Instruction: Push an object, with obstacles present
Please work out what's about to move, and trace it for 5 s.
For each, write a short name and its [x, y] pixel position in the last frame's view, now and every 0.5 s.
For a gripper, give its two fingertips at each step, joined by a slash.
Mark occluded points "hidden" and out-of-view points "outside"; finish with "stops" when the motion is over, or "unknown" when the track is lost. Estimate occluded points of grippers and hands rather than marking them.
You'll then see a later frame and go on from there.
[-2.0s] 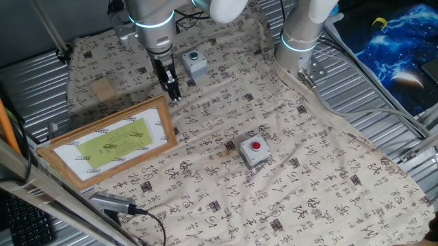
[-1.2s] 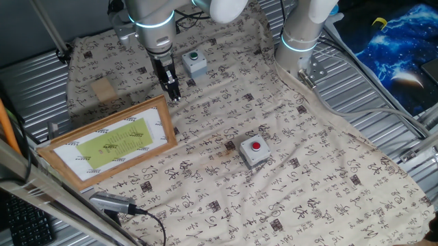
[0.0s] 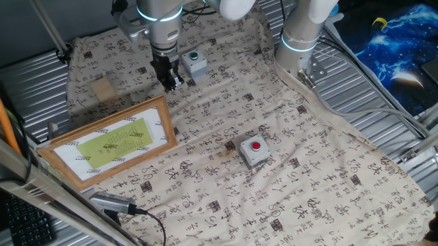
gripper: [169, 91]/[169, 91] [169, 91]/[169, 91] [169, 91]/[169, 91] [169, 88]/[169, 88] [169, 88]/[169, 88] [166, 83]/[166, 83] [142, 73]/[142, 73] [114, 70]/[114, 70] [90, 78]/[90, 78] [93, 81]/[93, 81] [93, 84]/[93, 84]

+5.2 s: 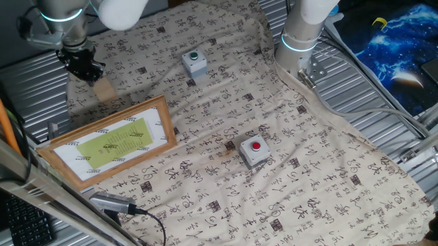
gripper: [92, 85]/[92, 85] [90, 86]/[90, 86] [91, 89]/[91, 89] [91, 89]/[91, 89] [91, 87]/[91, 87] [91, 88]/[91, 88] [92, 87]/[92, 87] [92, 88]/[92, 88] [91, 87]/[91, 87] [81, 76]/[81, 76] [81, 74]/[81, 74]

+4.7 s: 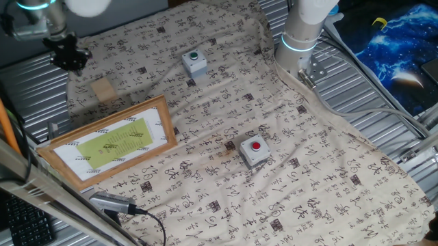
gripper: [79, 75]/[79, 75] [82, 75]/[82, 75] [83, 77]/[83, 77] [83, 78]/[83, 78] [83, 77]/[83, 77] [84, 77]/[84, 77] [83, 78]/[83, 78] [84, 78]/[84, 78] [85, 81]/[85, 81] [86, 87]/[86, 87] [86, 92]/[86, 92]

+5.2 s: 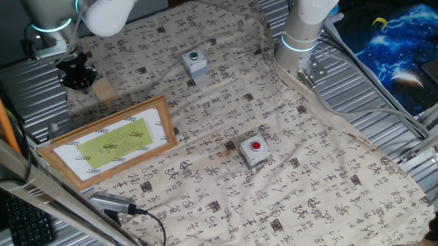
wooden block: [103, 90] [103, 90] [104, 90] [105, 90] [110, 88] [116, 87] [121, 86] [129, 84] [137, 84] [145, 85] [153, 86]
gripper: [87, 93]/[87, 93] [87, 94]/[87, 94] [88, 95]/[88, 95] [92, 92]/[92, 92] [97, 88]/[97, 88] [104, 87]/[104, 87] [110, 86]/[110, 86] [117, 84]/[117, 84] [124, 85]/[124, 85] [133, 86]/[133, 86] [140, 87]/[140, 87]

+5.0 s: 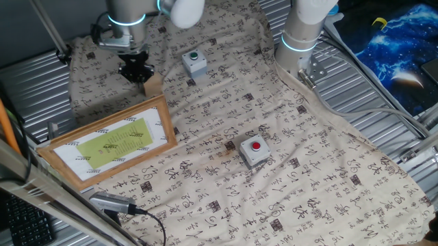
wooden block: [153, 86] [158, 87] [160, 87] [160, 87] [160, 87] [159, 87] [159, 87] [160, 87] [165, 87] [169, 86] [172, 85]
gripper: [140, 87]/[140, 87] [145, 89]/[145, 89] [146, 89]/[146, 89] [146, 89]/[146, 89] [145, 89]/[145, 89] [145, 88]/[145, 88] [146, 89]/[146, 89] [146, 90]/[146, 90] [152, 89]/[152, 89] [157, 87]/[157, 87] [161, 85]/[161, 85]

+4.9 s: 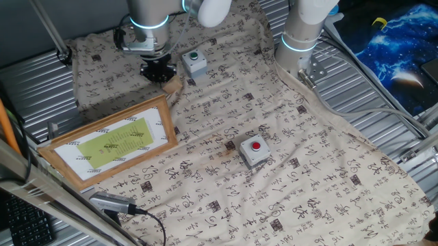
gripper: [161, 86]/[161, 86] [161, 82]/[161, 82] [156, 73]/[156, 73] [158, 68]/[158, 68] [163, 65]/[163, 65] [164, 67]/[164, 67] [163, 69]/[163, 69] [164, 70]/[164, 70] [166, 74]/[166, 74] [167, 76]/[167, 76] [168, 79]/[168, 79]

